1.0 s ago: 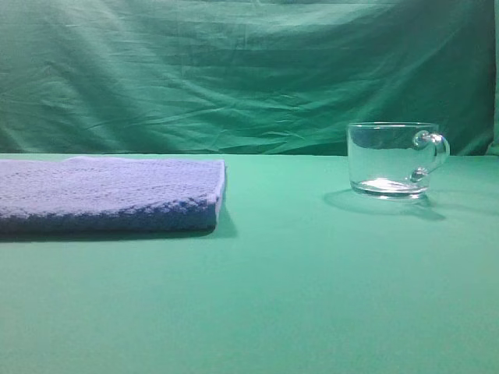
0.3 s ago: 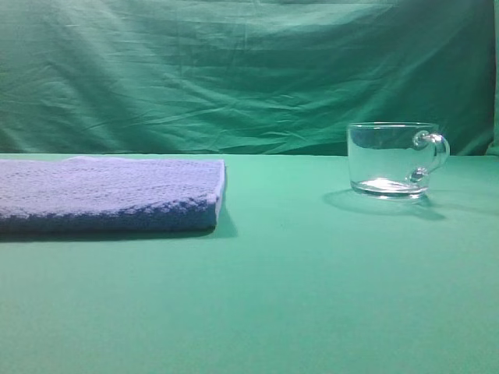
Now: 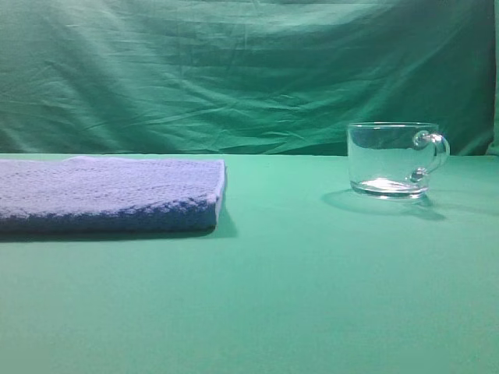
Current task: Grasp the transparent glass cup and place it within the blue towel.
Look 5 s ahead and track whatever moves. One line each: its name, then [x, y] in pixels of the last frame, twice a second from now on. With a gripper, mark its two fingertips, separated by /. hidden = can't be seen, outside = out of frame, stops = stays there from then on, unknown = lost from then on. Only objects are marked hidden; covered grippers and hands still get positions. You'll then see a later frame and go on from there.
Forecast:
transparent glass cup: [393, 159] [393, 159] [393, 159] [393, 159] [393, 159] [393, 159] [385, 152] [316, 86] [215, 112] [115, 138] [87, 146]
black robot gripper: outside outside outside outside outside [419, 125]/[483, 123] [420, 157]/[440, 154] [346, 85]/[367, 81] [236, 108]/[266, 103] [127, 131]/[164, 125] [94, 91]/[148, 90]

